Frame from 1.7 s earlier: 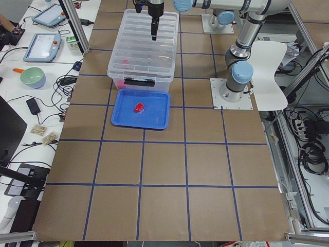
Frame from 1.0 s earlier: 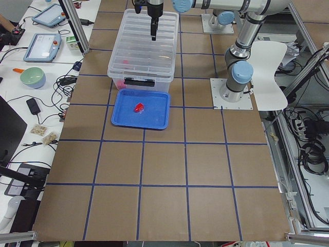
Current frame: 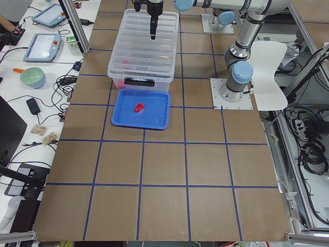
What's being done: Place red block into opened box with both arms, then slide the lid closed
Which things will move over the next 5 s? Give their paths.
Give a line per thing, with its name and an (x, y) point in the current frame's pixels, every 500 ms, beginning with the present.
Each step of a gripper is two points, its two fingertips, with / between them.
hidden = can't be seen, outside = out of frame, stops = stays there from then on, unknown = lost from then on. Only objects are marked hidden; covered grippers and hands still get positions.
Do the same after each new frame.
clear ribbed plastic lid: (147, 43) (147, 43) (147, 42) (147, 40) (147, 38) (148, 33) (148, 29) (149, 26) (149, 24) stops
robot's right gripper: (154, 8)/(155, 1) (153, 12)/(154, 6) (153, 14)/(154, 7) (153, 14)/(153, 7) (153, 12)/(152, 4) (153, 8)/(152, 1) (153, 5)/outside (153, 2)/outside outside stops

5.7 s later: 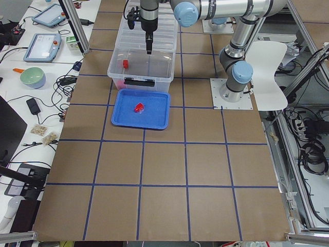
red block: (139, 108) (139, 108) (139, 108) (139, 108) (139, 108) (139, 107) (139, 105) (138, 103) (138, 82) (141, 72) (145, 68)
robot's left gripper: (149, 54)/(150, 43) (145, 79)/(145, 66) (140, 104)/(138, 91) (140, 113)/(135, 100) (139, 114)/(133, 103) (140, 113)/(135, 104) (139, 112)/(137, 107) (138, 108)/(136, 104) (137, 90)/(135, 85) (140, 62)/(140, 58) (145, 66)/(145, 62)

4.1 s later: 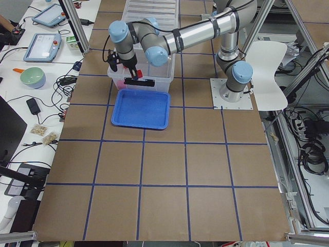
red block: (138, 74) (142, 71) (147, 67) (149, 70) (151, 74) (153, 75) hidden hidden hidden hidden hidden
robot's left gripper: (137, 79)/(135, 74) (142, 61)/(142, 57) (146, 69)/(146, 65) (147, 75)/(147, 71) (150, 78)/(150, 74) (152, 80)/(152, 76) (149, 81)/(150, 73) (148, 68)/(149, 58) (149, 46)/(150, 36) (152, 39)/(153, 29) (152, 39)/(154, 29)

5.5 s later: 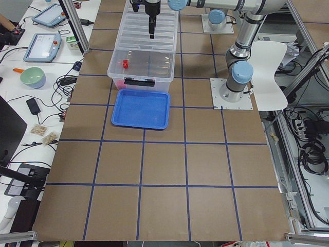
clear ribbed plastic lid: (149, 23) (148, 28) (147, 33) (147, 37) (147, 41) stops
robot's right gripper: outside (153, 0)/outside (152, 5)/outside (152, 9)/(152, 3) (152, 12)/(152, 5) (152, 11)/(151, 4) (152, 1)/outside outside stops

